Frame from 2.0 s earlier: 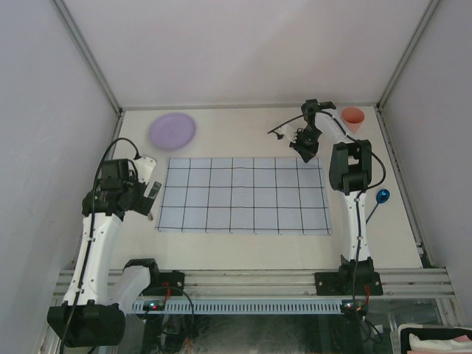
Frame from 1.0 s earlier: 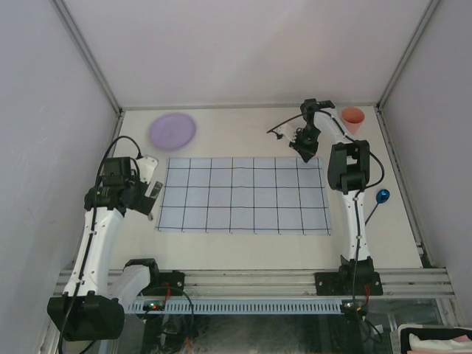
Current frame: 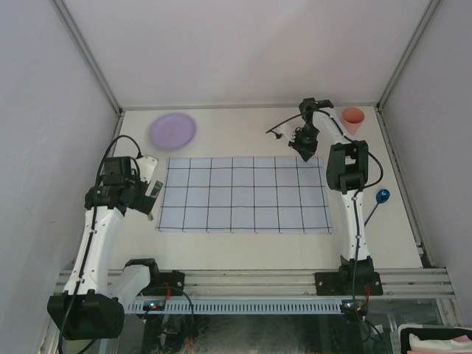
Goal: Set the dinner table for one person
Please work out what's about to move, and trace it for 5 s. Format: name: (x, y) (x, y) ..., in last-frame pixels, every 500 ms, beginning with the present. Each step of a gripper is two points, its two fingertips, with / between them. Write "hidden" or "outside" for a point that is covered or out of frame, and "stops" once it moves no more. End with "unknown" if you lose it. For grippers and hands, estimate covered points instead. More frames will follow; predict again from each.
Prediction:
robot's left gripper: (123, 193)/(148, 204) (123, 193)/(148, 204) (123, 193)/(148, 204) (118, 192)/(144, 202) (95, 177)/(125, 184) (125, 158)/(146, 172) (149, 134)/(161, 149) (174, 136)/(181, 152) (178, 143)/(184, 158) (179, 145)/(182, 154) (177, 145)/(177, 145)
robot's right gripper: (306, 161)/(306, 160) (305, 159)/(305, 159) (303, 161)/(305, 150) (306, 139)/(317, 121) (339, 134)/(370, 120) (334, 176)/(364, 163) (337, 182)/(367, 173) (343, 182)/(374, 175) stops

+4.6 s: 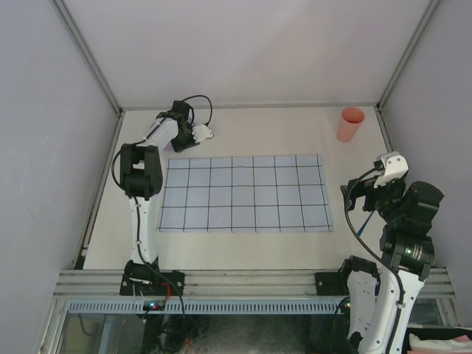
purple plate: (173, 131) (170, 131) (183, 132) (206, 140) (229, 166) (244, 187) (246, 185) (247, 184) (244, 181) stops
robot's left gripper: (179, 147)/(180, 152) (177, 145)/(177, 145) (179, 136)/(179, 136) (205, 169)/(205, 169) (228, 196)/(228, 196) (235, 206)/(235, 206) (238, 204)/(238, 204) (239, 204)/(239, 204) (235, 201)/(235, 201) (234, 201)/(234, 201) (235, 205)/(235, 205)
robot's right gripper: (343, 185)/(374, 176) (342, 186)/(373, 176) (338, 190)/(368, 179) (337, 190)/(368, 179) (340, 192)/(372, 182) stops

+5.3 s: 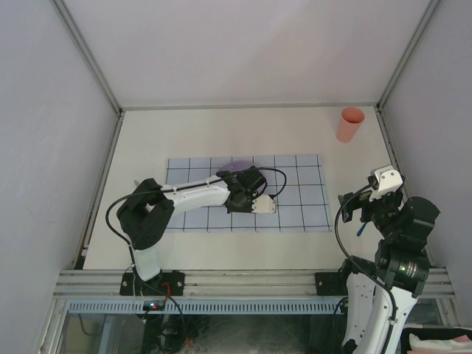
robot's left gripper: (235, 206)/(235, 206) (237, 208)/(237, 208) (237, 208)/(237, 208) (240, 208)/(240, 208) (240, 209)/(240, 209) (239, 209)/(239, 209) (238, 207)/(238, 211) (239, 191)/(238, 205) (194, 132)/(207, 154) (115, 161)/(143, 173) (114, 178)/(141, 185)
robot's right gripper: (340, 194)/(372, 184) (340, 195)/(372, 184) (340, 196)/(371, 185) (339, 196)/(371, 186) (339, 197)/(371, 186) (339, 197)/(371, 186) (339, 197)/(370, 186) (337, 199)/(368, 188) (337, 199)/(367, 188) (348, 184)/(379, 176) (346, 176)/(374, 166)

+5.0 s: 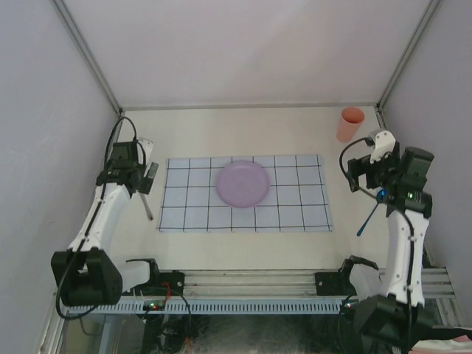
robot's left gripper: (115, 178)/(141, 186) (135, 165)/(158, 171) (144, 162)/(165, 167) (112, 168)/(139, 175) (112, 202)/(139, 203) (126, 206)/(145, 202) (134, 196)/(147, 191) (144, 187)/(144, 187) (145, 186)/(145, 186) (136, 184)/(136, 184) (141, 200)/(142, 200)
robot's right gripper: (346, 173)/(373, 162) (338, 165)/(361, 153) (338, 165)/(361, 153) (343, 172)/(367, 161) (347, 171)/(376, 158) (355, 171)/(387, 161) (353, 172)/(383, 163) (351, 172)/(381, 161) (350, 172)/(379, 161) (347, 176)/(377, 163) (338, 178)/(364, 162)

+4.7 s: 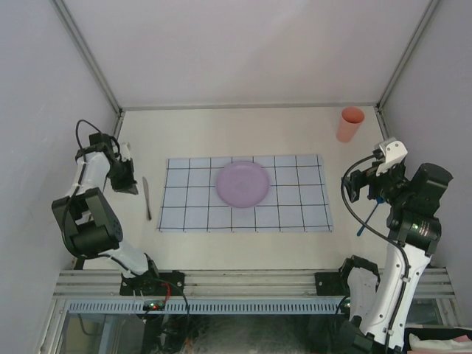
silver table knife: (147, 198) (147, 198) (147, 198) (147, 198) (148, 198) (148, 198) (148, 197) (144, 189) (162, 181) (178, 179) (190, 182)
robot's left gripper: (137, 193)/(137, 193) (143, 206)/(152, 203) (148, 205)/(157, 204) (142, 202)/(152, 201) (148, 204)/(150, 203) (150, 204)/(150, 204) (149, 203)/(149, 203) (145, 191)/(145, 191) (160, 183)/(160, 183) (181, 183)/(181, 183) (191, 184)/(191, 184)
robot's right gripper: (343, 177)/(371, 163) (335, 179)/(361, 162) (334, 182)/(359, 165) (332, 187)/(356, 168) (332, 188)/(356, 167) (333, 190)/(357, 169) (333, 190)/(357, 169) (332, 191)/(356, 170) (332, 191)/(356, 170) (336, 187)/(361, 168) (336, 186)/(362, 168)

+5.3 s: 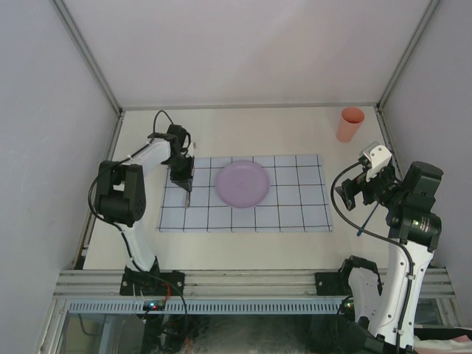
robot's left gripper: (191, 190)/(191, 190) (191, 191)/(191, 191) (191, 193)/(191, 193) (191, 194)/(191, 194) (191, 194)/(191, 194) (192, 194)/(192, 194) (192, 194)/(192, 194) (189, 193)/(193, 193) (182, 180)/(187, 180) (142, 130)/(162, 133) (147, 129)/(166, 136)
robot's right gripper: (337, 187)/(362, 168) (336, 186)/(362, 168) (336, 186)/(362, 168) (335, 186)/(361, 168) (335, 187)/(360, 169) (335, 187)/(361, 169) (335, 189)/(360, 170) (335, 189)/(360, 171) (332, 191)/(357, 173) (321, 183)/(344, 174) (350, 155)/(376, 155)

